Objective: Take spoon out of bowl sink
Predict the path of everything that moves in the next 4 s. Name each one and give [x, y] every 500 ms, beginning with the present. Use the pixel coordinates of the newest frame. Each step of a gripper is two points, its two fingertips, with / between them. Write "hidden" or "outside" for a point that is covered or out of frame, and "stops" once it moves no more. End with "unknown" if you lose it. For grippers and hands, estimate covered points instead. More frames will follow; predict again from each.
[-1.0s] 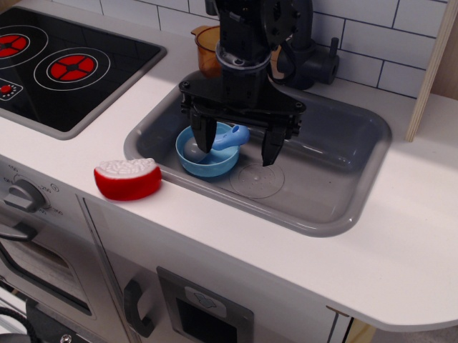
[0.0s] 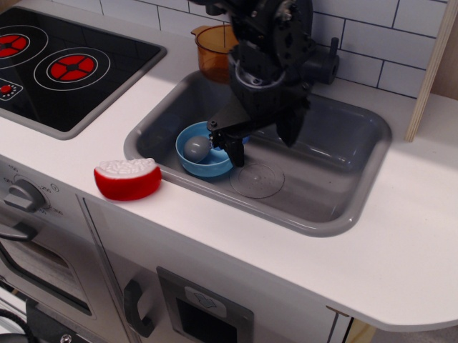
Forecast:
spoon with blue handle and gray head: [217, 141] [217, 141] [217, 141] [217, 141] [216, 143] [213, 125] [252, 141] [291, 189] [290, 208]
black robot gripper: [239, 166]/[289, 146] [234, 162]/[262, 131] [227, 159]/[244, 126] [229, 157]/[241, 129] [233, 154]/[239, 136] [229, 133]/[234, 119] [266, 152]/[270, 137] [310, 202]/[315, 185] [320, 222]/[330, 202]

